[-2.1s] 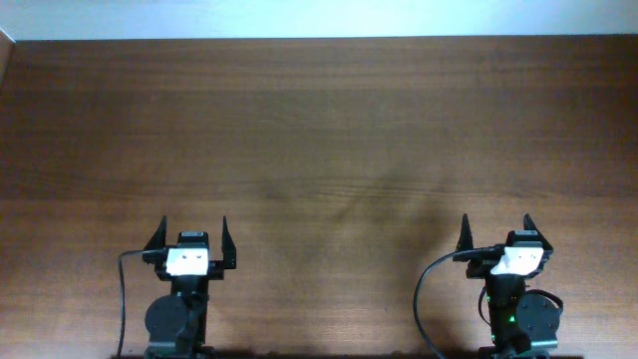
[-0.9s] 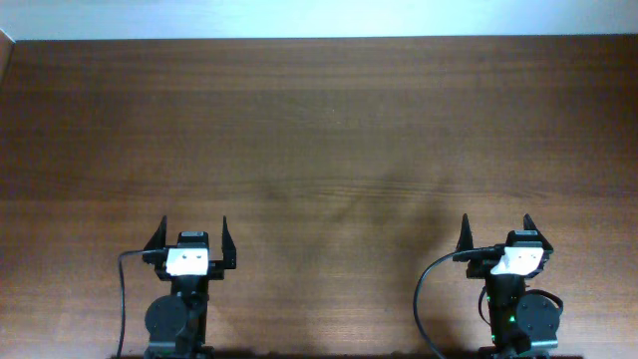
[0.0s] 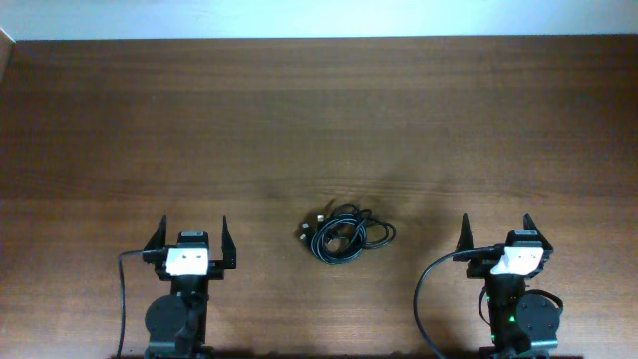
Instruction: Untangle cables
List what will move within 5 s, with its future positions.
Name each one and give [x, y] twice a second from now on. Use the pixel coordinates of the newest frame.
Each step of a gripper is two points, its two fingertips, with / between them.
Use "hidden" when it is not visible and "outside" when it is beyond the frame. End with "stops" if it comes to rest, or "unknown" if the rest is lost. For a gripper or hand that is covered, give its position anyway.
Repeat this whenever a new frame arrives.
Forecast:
thick black cable: [340, 237] [340, 237] [340, 237] [340, 237] [340, 237] [334, 232] [319, 217] [314, 147] [303, 150] [293, 151] [285, 139]
thin black cable: [351, 233] [351, 233] [351, 233] [351, 233] [351, 233] [344, 227] [325, 210] [323, 134] [315, 136] [303, 139] [281, 142]
black USB cable: [341, 235] [341, 235] [341, 235] [341, 235] [341, 235] [335, 229] [320, 214] [316, 141] [305, 146] [293, 147] [282, 134]
robot's left gripper: [167, 216]/[223, 217] [167, 216]/[223, 217] [157, 209]/[216, 208] [202, 188]/[257, 205] [242, 186]/[280, 186] [248, 159]/[284, 168] [249, 159]/[285, 170] [248, 178]/[288, 202] [273, 147]/[285, 159] [268, 156]/[268, 156] [231, 132]/[232, 132]
robot's right gripper: [467, 216]/[522, 217] [467, 216]/[522, 217] [472, 211]/[529, 213] [466, 239]/[525, 231] [439, 222]/[474, 250] [365, 230]/[392, 251] [342, 208]/[342, 208] [337, 124]/[337, 124] [320, 127]/[320, 127] [364, 74]/[365, 75] [355, 162]/[371, 157]

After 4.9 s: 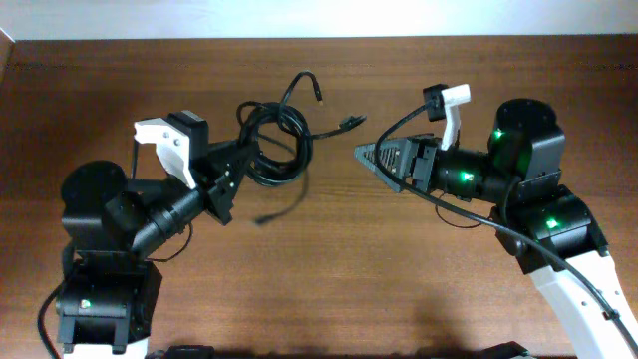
thick black cable: [284, 142] [290, 131] [298, 138] [297, 138] [293, 136] [288, 134] [236, 127] [282, 142] [311, 142] [345, 140] [361, 138]
thin black cable: [278, 147] [295, 125] [295, 142] [284, 142] [271, 138] [255, 135] [211, 127] [261, 137] [295, 146] [330, 149] [347, 144]
black USB cable: [280, 137] [290, 123] [298, 127] [291, 127] [279, 126] [267, 125] [223, 115] [270, 127] [305, 131] [337, 130] [354, 129]
robot's left gripper: [253, 143]/[254, 143] [264, 133]/[265, 133] [280, 127]/[280, 127] [273, 106]/[273, 106] [280, 118]/[281, 118] [236, 117]/[236, 117] [186, 110]/[186, 110] [246, 113]/[246, 113] [301, 132]/[301, 132] [307, 138]/[309, 139] [160, 95]/[183, 87]
robot's right gripper: [357, 152]/[375, 148] [324, 161]/[339, 155] [305, 149]/[314, 142] [303, 166]/[311, 160] [305, 160]/[306, 160] [354, 195]/[355, 195] [345, 153]/[364, 148] [315, 158]/[320, 152] [323, 139]/[330, 137] [365, 92]/[365, 92] [387, 76]/[387, 76]

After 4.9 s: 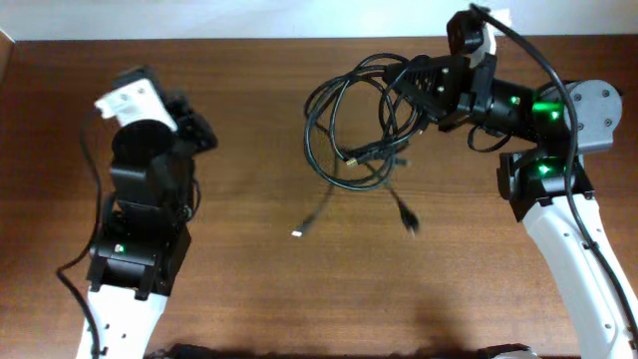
thick black cable: [365, 135] [346, 150] [328, 163] [329, 143] [286, 108] [255, 185] [262, 214] [285, 193] [291, 177] [292, 171] [289, 164]
thin black cable: [351, 141] [333, 158] [313, 170] [269, 152] [182, 139] [217, 183] [239, 197] [254, 183] [263, 173] [269, 168] [270, 161]
black USB cable: [358, 126] [339, 142] [321, 155] [282, 137] [206, 100] [232, 152] [251, 168] [265, 153] [273, 141] [277, 132] [277, 124]
robot's left gripper: [174, 97]/[185, 93] [293, 112]/[318, 138] [309, 135]/[316, 144] [203, 105]/[203, 105] [101, 87]/[102, 87] [204, 100]/[206, 104] [232, 103]/[232, 103] [232, 73]/[231, 73] [237, 60]/[237, 60] [249, 58]/[249, 58] [242, 47]/[241, 47]
robot's right gripper: [387, 74]/[387, 74] [373, 103]/[373, 103] [321, 113]/[321, 113] [342, 122]/[342, 122] [416, 86]/[414, 88] [384, 112]/[375, 120] [346, 149]/[337, 140] [335, 140]/[329, 117] [340, 150]/[369, 158] [300, 187]/[329, 192] [260, 221]/[291, 194]

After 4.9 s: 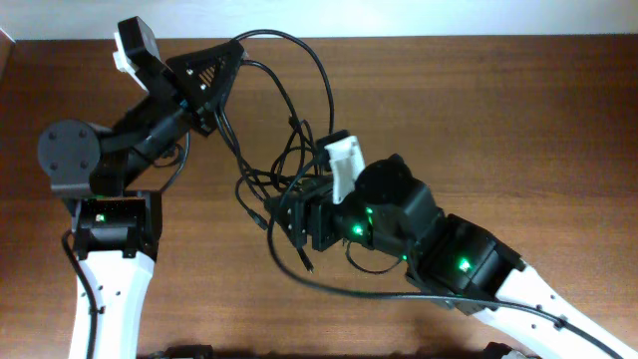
thick black cable: [292, 166] [276, 159] [273, 163] [280, 171] [390, 174] [502, 175] [587, 212] [612, 228] [593, 213] [586, 198] [580, 201]
thin black cable: [273, 164] [256, 153] [249, 167] [255, 179] [277, 163] [227, 155] [127, 155] [173, 163] [292, 178] [320, 187] [326, 183]
black USB cable: [280, 126] [265, 118] [260, 128] [269, 137] [295, 130] [246, 127] [136, 124] [181, 129] [308, 143] [334, 162] [342, 158]
robot's left gripper: [242, 48]/[242, 47] [237, 45]/[237, 45] [217, 49]/[216, 49] [246, 79]/[246, 78] [211, 56]/[211, 55] [139, 63]/[139, 61] [57, 77]/[55, 75] [93, 36]/[93, 35] [296, 90]/[296, 89] [335, 97]/[336, 97] [336, 95]/[336, 95]
robot's right gripper: [268, 203]/[302, 188] [266, 244]/[286, 201] [283, 233]/[303, 189] [283, 194]/[285, 190] [384, 189]/[384, 189] outside outside outside outside outside outside

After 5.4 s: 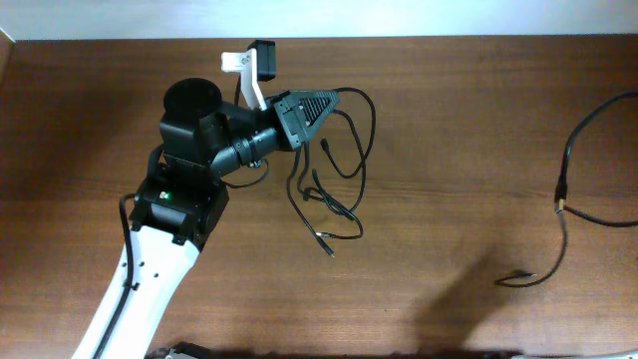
thick black cable: [588, 197] [588, 182] [616, 216] [584, 199] [545, 146] [522, 132] [569, 171] [610, 205] [620, 225] stops
thin black cable: [325, 183] [326, 179] [330, 179] [327, 181] [323, 182] [321, 183] [317, 191] [316, 194] [318, 191] [342, 239] [352, 258]
black USB cable: [341, 158] [343, 154] [346, 154] [345, 155] [341, 156] [339, 158] [335, 167] [335, 171] [339, 169] [347, 187] [351, 194]
robot's left gripper: [336, 95]/[336, 95] [336, 91]/[336, 91] [338, 91]/[339, 91] [340, 93]/[340, 93] [332, 94]/[333, 94] [332, 95]/[333, 95] [331, 99]/[332, 99] [329, 112]/[331, 112] [336, 112]/[338, 112] [342, 122]/[347, 122] [339, 122]/[351, 123]
robot's right gripper: outside outside outside outside [584, 29]/[584, 29] [502, 70]/[502, 70] outside outside outside outside outside

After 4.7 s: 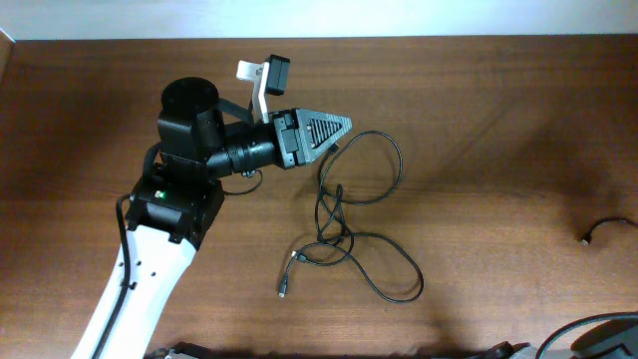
thick black cable: [620, 225] [620, 227] [620, 227] [620, 232] [620, 234] [620, 234] hidden hidden [614, 174] hidden hidden
robot's left gripper: [340, 122]/[350, 123] [338, 125]/[351, 125] [337, 127]/[350, 127] [337, 131]/[350, 130] [335, 129]/[349, 127] [334, 132]/[349, 130] [334, 133]/[349, 129] [333, 140]/[348, 135] [334, 146]/[349, 140] [290, 115]/[305, 107] [289, 116]/[304, 109]
robot's right gripper: outside outside outside outside outside/[613, 243] outside outside outside outside [456, 60]/[453, 54] [416, 18]/[416, 11]

